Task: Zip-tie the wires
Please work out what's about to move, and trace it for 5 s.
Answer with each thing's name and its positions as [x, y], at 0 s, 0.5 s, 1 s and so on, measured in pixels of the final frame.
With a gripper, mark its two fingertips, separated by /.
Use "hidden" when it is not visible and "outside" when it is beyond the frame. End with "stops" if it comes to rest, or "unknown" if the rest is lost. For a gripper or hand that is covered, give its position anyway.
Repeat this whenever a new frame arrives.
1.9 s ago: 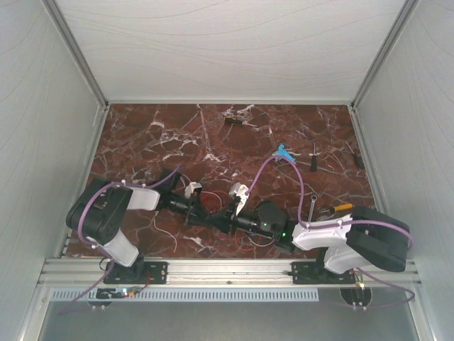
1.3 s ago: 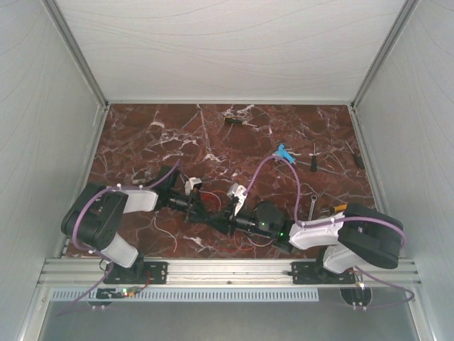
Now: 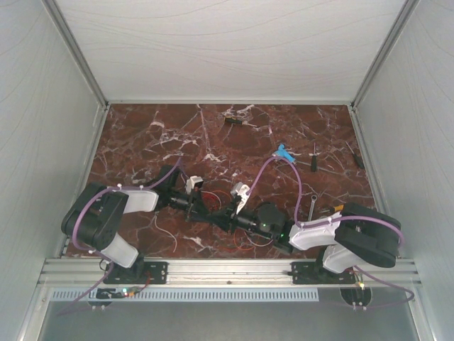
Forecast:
robot's right gripper: [207, 216]/[207, 215] [208, 216]/[208, 215] [208, 214]/[209, 212] [208, 215]/[208, 214] [207, 216]/[207, 215] [206, 217]/[206, 216] [206, 218]/[207, 217] [208, 215]/[208, 214] [208, 219]/[208, 218] [206, 221]/[208, 218] [208, 223]/[217, 209]

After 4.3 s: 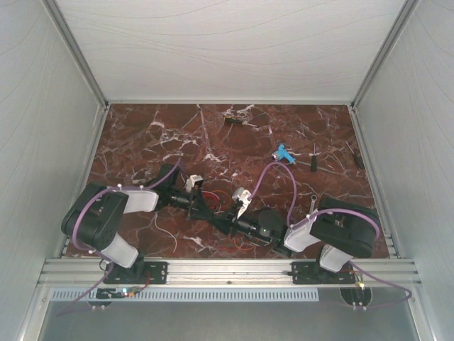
black zip tie: [215, 215] [216, 213] [217, 211] [218, 207] [221, 200] [223, 198] stops
bundle of red, white and orange wires: [216, 213] [217, 213] [217, 212] [218, 209] [218, 206] stops
robot's left gripper: [217, 218]/[217, 218] [217, 218]/[217, 218] [217, 216]/[217, 216] [217, 215]/[217, 215] [219, 206]/[219, 205] [219, 202]/[219, 202] stops
robot's right gripper: [207, 220]/[208, 219] [206, 223]/[214, 210] [217, 236]/[225, 225] [215, 219]/[222, 209] [220, 214]/[228, 211] [219, 207]/[225, 207] [216, 205]/[221, 205] [216, 204]/[219, 204] stops

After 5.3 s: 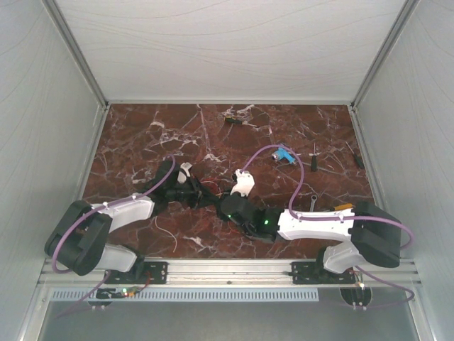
black zip tie: [223, 195] [223, 195] [224, 193] [227, 189] [228, 185] [228, 186] [228, 187] [227, 189] [226, 191] stops
robot's left gripper: [221, 200]/[221, 200] [221, 200]/[221, 200] [220, 203]/[222, 199] [208, 208]/[218, 197] [206, 204]/[216, 207] [213, 203]/[220, 210] [220, 199]/[225, 204] [224, 201]/[224, 201] [221, 202]/[221, 202] [215, 207]/[215, 207] [211, 208]/[218, 213]
robot's right gripper: [216, 202]/[220, 202] [217, 203]/[220, 203] [219, 202]/[221, 202] [224, 200]/[226, 200] [226, 196]/[227, 197] [225, 199]/[227, 200] stops

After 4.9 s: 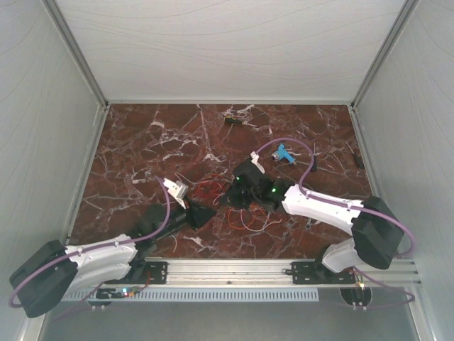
black zip tie: [225, 193] [225, 193] [225, 193] [224, 194] [223, 196] [221, 200] [218, 205] [217, 207] [217, 205] [216, 205] [219, 199]
bundle of red, white and orange wires: [221, 200] [222, 199] [222, 199] [222, 199] [222, 199] [222, 199] [223, 197] [223, 195] [224, 195] [224, 193] [225, 190]
robot's left gripper: [213, 208]/[216, 211] [216, 207]/[223, 211] [224, 203]/[225, 204] [224, 204]/[224, 204] [215, 211]/[215, 211] [211, 215]/[211, 215] [206, 225]/[206, 225] [204, 228]/[204, 228] [203, 228]/[203, 228] [203, 228]/[203, 228] [199, 231]/[208, 231]
robot's right gripper: [221, 200]/[223, 201] [222, 199]/[224, 200] [222, 200]/[224, 201] [222, 200]/[224, 201] [220, 201]/[222, 202] [220, 202]/[221, 203] [225, 196]/[226, 197] [227, 192]/[229, 193] [229, 186]/[231, 187] [230, 184]/[232, 185] [227, 176]/[236, 181]

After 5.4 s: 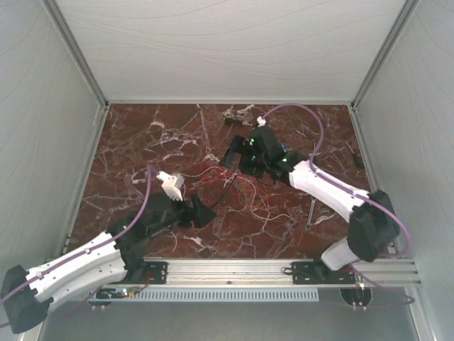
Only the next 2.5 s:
robot's left gripper: [198, 211]/[216, 213] [168, 166]/[193, 170] [139, 169]/[162, 167] [145, 167]/[166, 167] [145, 164]/[167, 164] [144, 163]/[166, 163]
robot's right gripper: [219, 164]/[241, 171] [243, 148]/[269, 140] [286, 162]/[312, 158] [292, 171]/[316, 170] [293, 165]/[316, 164] [292, 166]/[315, 164]

